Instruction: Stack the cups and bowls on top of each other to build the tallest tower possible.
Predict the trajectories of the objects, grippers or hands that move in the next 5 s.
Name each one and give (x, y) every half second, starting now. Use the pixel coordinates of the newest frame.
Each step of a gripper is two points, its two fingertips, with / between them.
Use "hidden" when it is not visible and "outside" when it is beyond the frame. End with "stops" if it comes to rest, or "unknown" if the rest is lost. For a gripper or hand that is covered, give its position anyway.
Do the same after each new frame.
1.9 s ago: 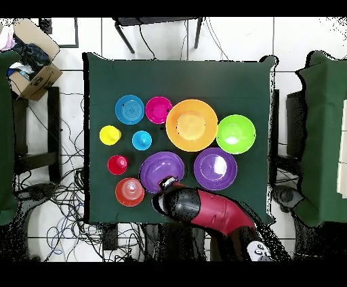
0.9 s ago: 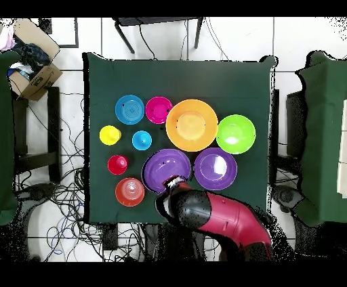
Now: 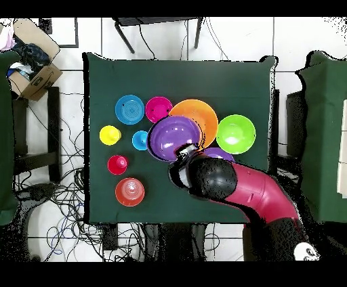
purple bowl: (175, 139) (178, 112) (178, 108) (178, 107) (184, 107) (186, 110) (183, 113) (177, 115) (178, 117) (183, 120) (184, 121)
gripper: (187, 154)/(187, 154) (190, 131)/(190, 131) (190, 125)/(190, 125) (191, 124)/(191, 124) (196, 123)/(196, 123) (200, 127)/(200, 127) (197, 132)/(197, 132) (191, 131)/(191, 131) (193, 134)/(193, 134) (196, 137)/(196, 137) (197, 139)/(197, 139)

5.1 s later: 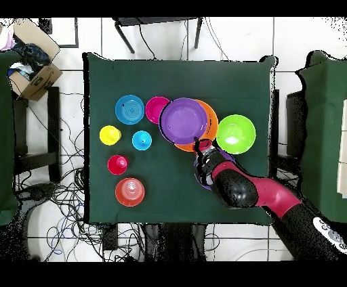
purple bowl: (184, 121) (183, 121) (184, 120) (190, 117) (194, 114) (193, 115) (192, 118) (192, 124) stops
gripper: (197, 139)/(197, 139) (196, 138)/(196, 138) (197, 139)/(197, 139) (203, 136)/(203, 136) (206, 132)/(206, 132) (205, 133)/(205, 133) (204, 135)/(204, 135) (202, 134)/(206, 140) (202, 133)/(207, 140) (203, 129)/(208, 135) (199, 123)/(206, 131)

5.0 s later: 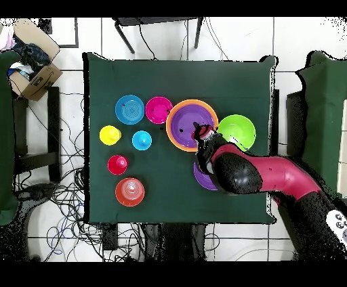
gripper: (199, 123)/(206, 131) (195, 126)/(203, 134) (182, 131)/(191, 139) (167, 136)/(177, 144) (150, 127)/(160, 136) (145, 119)/(152, 128) (154, 117)/(161, 126) (154, 119)/(159, 129) (149, 117)/(155, 126) (154, 117)/(158, 127) (158, 120)/(161, 130)

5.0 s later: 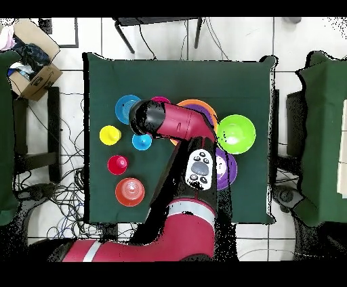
gripper: (158, 120)/(161, 130) (156, 117)/(159, 127) (154, 112)/(157, 122) (152, 113)/(154, 123) (152, 114)/(155, 124) (155, 112)/(157, 123) (157, 113)/(158, 123) (158, 116)/(159, 126) (158, 120)/(159, 126) (161, 119)/(161, 119) (160, 119)/(160, 119)

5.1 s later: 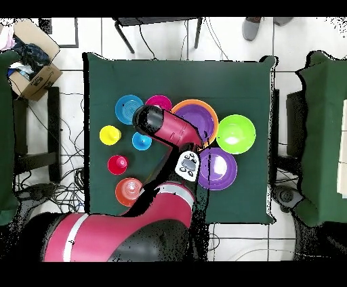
small pink bowl: (158, 109) (157, 108) (154, 106) (151, 106) (147, 102) (146, 99) (148, 100) (157, 101) (187, 97) (203, 95) (197, 97)
small blue bowl: (130, 109) (130, 109) (126, 109) (123, 110) stops
gripper: (160, 118)/(160, 118) (157, 118)/(157, 118) (152, 116)/(152, 116) (150, 115)/(150, 115) (149, 113)/(149, 113) (148, 109)/(148, 109) (149, 111)/(149, 111) (161, 114)/(161, 114) (194, 110)/(194, 110) (209, 107)/(209, 107) (199, 110)/(199, 110)

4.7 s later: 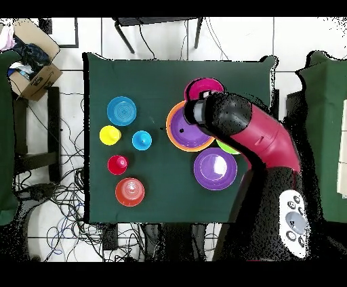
small pink bowl: (205, 95) (192, 99) (187, 100) (186, 99) (185, 97) (191, 96) (194, 100) (190, 107) (184, 111) stops
gripper: (206, 108)/(206, 108) (194, 111)/(194, 111) (190, 112)/(190, 112) (189, 111)/(189, 111) (188, 109)/(188, 109) (194, 106)/(194, 106) (198, 111)/(198, 111) (193, 119)/(193, 119) (185, 122)/(185, 122) stops

